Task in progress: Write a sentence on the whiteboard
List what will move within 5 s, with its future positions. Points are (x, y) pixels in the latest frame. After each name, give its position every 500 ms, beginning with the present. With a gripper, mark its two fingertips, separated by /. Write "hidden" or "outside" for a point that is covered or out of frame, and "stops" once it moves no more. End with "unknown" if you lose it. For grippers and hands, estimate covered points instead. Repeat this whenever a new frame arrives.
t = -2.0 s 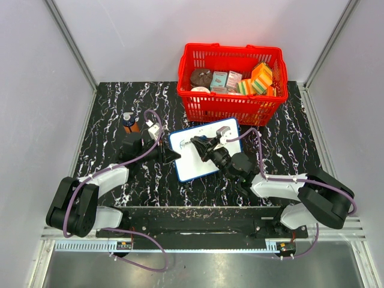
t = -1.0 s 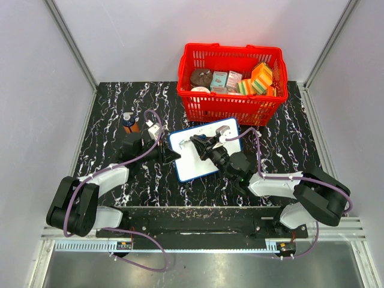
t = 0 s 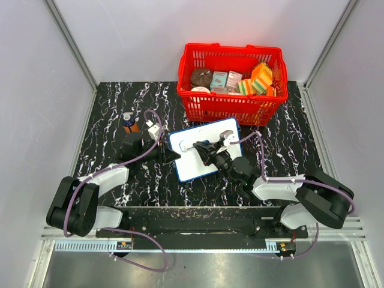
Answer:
robot's right gripper: (196, 142)/(197, 142) (198, 143)/(199, 143) (195, 139)/(195, 139) (194, 140)/(195, 139) (195, 139)/(196, 138) (199, 136)/(199, 135) (202, 135)/(203, 135) stops

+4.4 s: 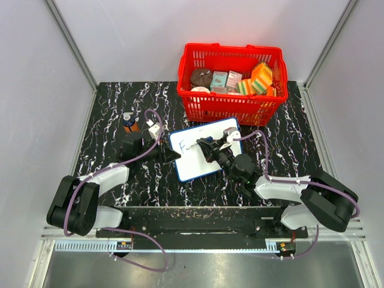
white marker with blue cap: (200, 143) (201, 143) (200, 143) (200, 145) (202, 144) (202, 143) (202, 142) (203, 144) (205, 142) (211, 143) (208, 152)
robot's right gripper: (200, 139)/(201, 138) (202, 137)/(202, 137) (198, 139)/(199, 138) (199, 140)/(200, 140) (202, 140)/(203, 140) (202, 138)/(203, 138) (202, 138)/(203, 137) (203, 140)/(204, 140) (205, 138)/(206, 138) (211, 139)/(211, 138) (204, 147)/(205, 147)

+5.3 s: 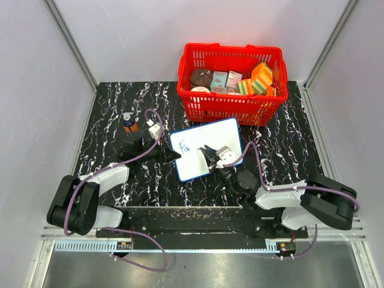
white marker with blue cap: (208, 151) (202, 148) (216, 137) (216, 139) (209, 144) (207, 141) stops
robot's right gripper: (203, 146)/(204, 145) (197, 143)/(198, 142) (220, 124)/(221, 124) (214, 138)/(215, 137) (208, 139)/(209, 138) (207, 137)/(207, 136) stops

